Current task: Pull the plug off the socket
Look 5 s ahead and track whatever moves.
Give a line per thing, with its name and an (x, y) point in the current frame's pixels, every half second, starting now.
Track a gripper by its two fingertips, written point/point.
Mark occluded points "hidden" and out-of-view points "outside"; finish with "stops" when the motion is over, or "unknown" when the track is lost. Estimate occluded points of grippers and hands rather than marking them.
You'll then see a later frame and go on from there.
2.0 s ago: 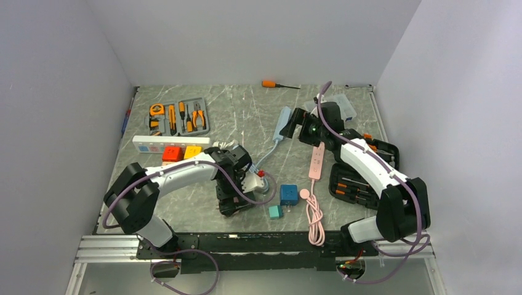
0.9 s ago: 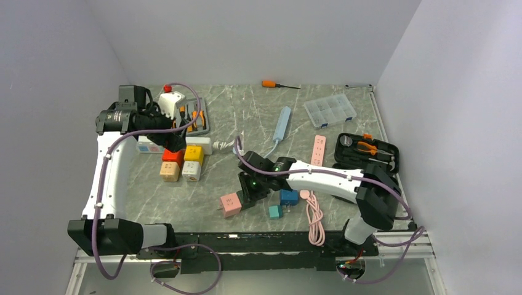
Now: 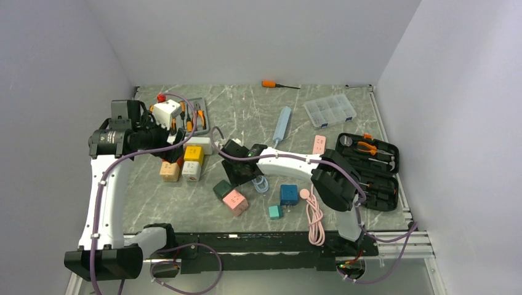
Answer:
pink cube socket: (236, 202) (235, 202) (233, 202) hidden hidden hidden hidden (235, 186) (233, 183) (224, 181) (214, 180)
dark green cube plug: (223, 190) (219, 196) (216, 203) (215, 204) (215, 204) (215, 202) (216, 190) (218, 181) (216, 177) (206, 175) (197, 173)
robot's left gripper: (162, 140)/(183, 153) (160, 142)/(182, 156) (158, 138)/(181, 151) (161, 138)/(183, 151) (163, 139)/(185, 152) (163, 138)/(184, 152) (173, 150)/(190, 176) (189, 167)/(197, 196) (199, 178)/(199, 201) (200, 170)/(200, 193) (203, 166)/(202, 186)
robot's right gripper: (234, 185)/(243, 181) (237, 172)/(259, 161) (242, 199)/(253, 178) (230, 207)/(233, 183) (230, 214)/(230, 190) (232, 212)/(232, 197) (232, 208)/(235, 193) (234, 195)/(239, 183) (229, 194)/(233, 182) (220, 196)/(224, 183) (204, 190)/(209, 178)

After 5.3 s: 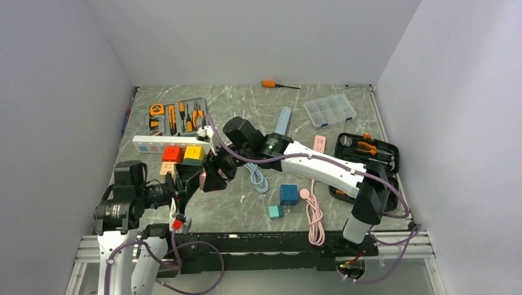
pink cube socket: (208, 178) (208, 179) (212, 178) (215, 178) (217, 177) (233, 181) (260, 169) (293, 159) (299, 161) (300, 163) (302, 165)
dark green cube plug: (191, 171) (192, 171) (196, 170) (200, 170) (203, 168) hidden hidden hidden hidden hidden hidden
robot's left gripper: (203, 168)/(201, 182) (207, 162)/(202, 180) (208, 155)/(204, 172) (210, 156)/(208, 172) (211, 155)/(209, 169) (220, 151)/(217, 164) (205, 141)/(202, 155) (228, 122)/(228, 138) (245, 139)/(248, 152) (255, 144)/(261, 155) (273, 154)/(279, 164)
robot's right gripper: (204, 190)/(210, 177) (203, 192)/(209, 180) (206, 189)/(212, 177) (209, 189)/(216, 177) (210, 187)/(218, 175) (224, 185)/(232, 173) (249, 186)/(258, 177) (288, 157)/(302, 158) (291, 162)/(305, 165) (293, 160)/(308, 164) (298, 152)/(320, 158)

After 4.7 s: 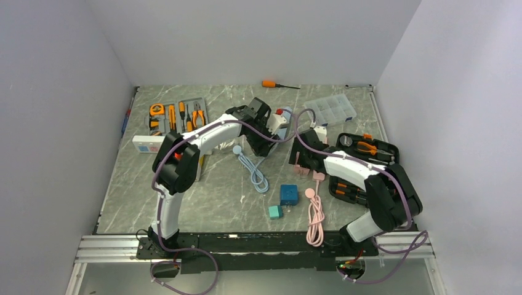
red cube plug: (172, 154) (172, 154) (172, 154) (172, 154) (172, 154) (172, 154) (172, 155) (178, 165) (190, 181) stops
tan cube plug: hidden hidden (170, 171) (170, 171) (170, 171) (170, 171) (170, 172) (181, 182) (204, 192) stops
yellow cube plug: (193, 154) hidden (193, 154) (193, 154) (193, 154) (193, 154) (194, 154) (199, 158) (205, 163) stops
white cube plug: (191, 171) hidden hidden hidden (191, 171) (191, 171) (192, 171) (203, 174) (218, 174) stops
long white power strip: (172, 144) (172, 144) (172, 144) (172, 144) (172, 144) (172, 144) (172, 146) (174, 156) (179, 176) stops
robot's left gripper: (260, 146)/(267, 156) (278, 158)/(284, 169) (279, 166)/(287, 182) (269, 131)/(280, 147) (153, 119)/(174, 127) (151, 132)/(171, 137) (160, 134)/(177, 139) (167, 154)/(181, 160) (179, 164)/(190, 170) (163, 181)/(179, 194) (151, 162)/(169, 175)
robot's right gripper: (294, 159)/(313, 164) (305, 142)/(328, 150) (317, 140)/(339, 150) (318, 137)/(341, 147) (270, 147)/(294, 148) (255, 161)/(279, 157) (262, 170)/(285, 166) (263, 170)/(287, 167) (260, 172)/(283, 167) (237, 154)/(259, 147) (253, 139)/(269, 141)

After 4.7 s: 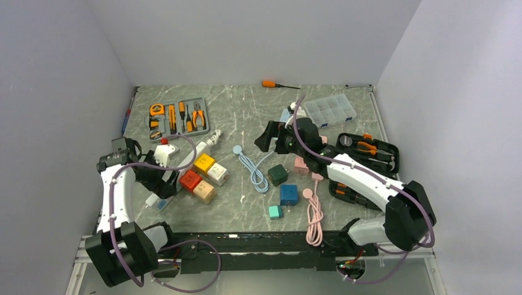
red cube plug: (190, 181) (190, 181) (190, 181) (190, 181) (190, 179) (191, 177) (192, 178) (192, 181) (192, 182) (194, 184) (202, 192)
tan cube plug: (204, 192) (204, 192) (204, 192) (204, 192) (205, 190) (205, 189) (206, 191) (208, 192) (207, 192) (209, 194) (217, 202)
robot's left gripper: (160, 179)/(176, 192) (156, 168)/(159, 170) (152, 178)/(170, 190) (154, 189)/(172, 200) (163, 193)/(168, 196) (158, 182)/(164, 186) (163, 187)/(169, 191) (163, 187)/(169, 191) (163, 187)/(169, 191) (162, 186)/(168, 190) (169, 188)/(175, 192)
robot's right gripper: (255, 142)/(274, 142) (248, 128)/(249, 128) (230, 138)/(230, 138) (226, 144)/(230, 143) (225, 154)/(235, 150) (212, 171)/(225, 159) (189, 183)/(199, 168) (188, 190)/(200, 172) (185, 190)/(197, 174) (185, 186)/(194, 175) (195, 190)/(205, 179)

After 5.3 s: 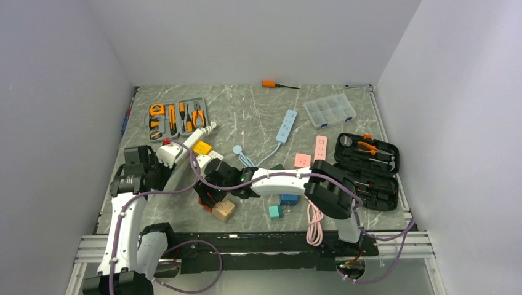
yellow cube plug: (202, 149) (204, 151) (208, 156) (210, 159) (212, 162) (213, 164) (217, 166) (230, 175) (244, 185) (237, 183) (233, 180)
white cube plug: (214, 160) (216, 161) (222, 166) (223, 169) (224, 172) (225, 174) (229, 176) (244, 184) (257, 195) (250, 193) (246, 190)
long white power strip: (181, 161) (182, 162) (184, 165) (185, 167) (186, 168) (187, 169) (186, 167) (181, 162) (189, 160) (195, 154) (196, 150)
robot's left gripper: (159, 175)/(166, 179) (162, 176)/(169, 180) (165, 179)/(172, 183) (168, 181)/(175, 186) (168, 183)/(174, 187) (168, 183)/(174, 188) (167, 181)/(174, 186) (159, 174)/(166, 178) (170, 170)/(176, 175) (179, 166)/(185, 170) (179, 163)/(185, 168)
robot's right gripper: (203, 202)/(212, 191) (210, 211)/(223, 196) (212, 204)/(227, 186) (218, 170)/(232, 156) (210, 171)/(225, 157) (205, 169)/(219, 156) (207, 170)/(216, 161) (225, 181)/(234, 172) (238, 191)/(247, 181) (230, 186)/(240, 177) (226, 184)/(240, 173)

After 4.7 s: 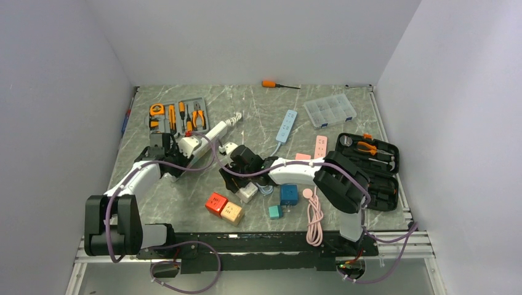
red cube plug: (216, 204) (216, 204) (216, 204) (214, 203) (212, 203) (205, 201) (200, 202) (203, 195) (209, 186) (215, 179) (219, 180)
tan cube plug: (232, 213) (232, 213) (232, 213) (229, 212) (227, 211) (220, 210) hidden hidden hidden (223, 194) (225, 196)
robot's left gripper: (179, 165)/(184, 170) (178, 163)/(186, 169) (166, 143)/(186, 157) (161, 143)/(182, 156) (159, 157)/(180, 170) (159, 156)/(180, 168) (158, 154)/(179, 167) (150, 154)/(173, 164) (143, 152)/(166, 161) stops
robot's right gripper: (228, 186)/(238, 177) (226, 185)/(242, 172) (235, 169)/(251, 158) (252, 207)/(260, 198) (243, 211)/(250, 203) (231, 218)/(235, 213) (214, 221)/(217, 213) (208, 208)/(218, 187) (191, 205)/(202, 185) (209, 183)/(222, 169) (215, 195)/(234, 182)

